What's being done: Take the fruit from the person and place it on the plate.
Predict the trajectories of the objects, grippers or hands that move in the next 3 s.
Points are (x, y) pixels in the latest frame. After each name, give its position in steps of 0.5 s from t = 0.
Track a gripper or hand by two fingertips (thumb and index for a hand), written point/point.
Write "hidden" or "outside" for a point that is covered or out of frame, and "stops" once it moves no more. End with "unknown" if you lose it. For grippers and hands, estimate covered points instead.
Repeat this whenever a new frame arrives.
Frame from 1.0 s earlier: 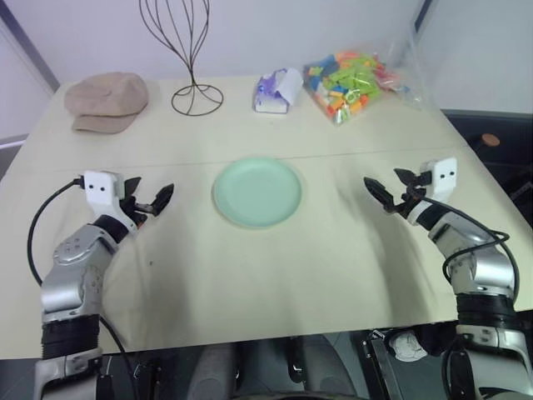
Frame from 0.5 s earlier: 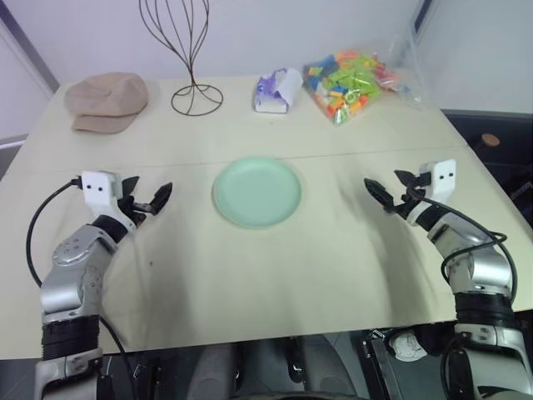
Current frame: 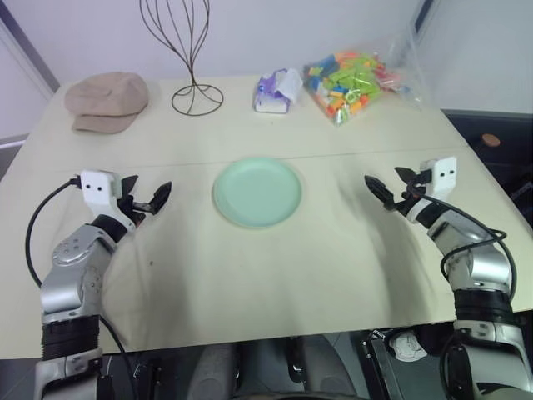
yellow-green mango: hidden (476, 117) (385, 85) (349, 74) (352, 72) (354, 72) (281, 153)
left gripper: (137, 175)/(171, 182) (137, 176)/(171, 182) (148, 161)/(177, 170) (161, 143)/(184, 156) (172, 130)/(193, 144) (167, 139)/(190, 152) (157, 152)/(182, 168)
right gripper: (365, 175)/(395, 168) (364, 176)/(395, 168) (366, 173)/(396, 165) (368, 170)/(397, 161) (346, 105)/(376, 92) (331, 95)/(356, 85) (272, 176)/(281, 161)
person's hand: outside (489, 111)/(461, 112) (399, 74)/(370, 73) (358, 62)/(334, 56) (359, 61)/(336, 54) (357, 64)/(337, 57) (423, 87)/(412, 82)

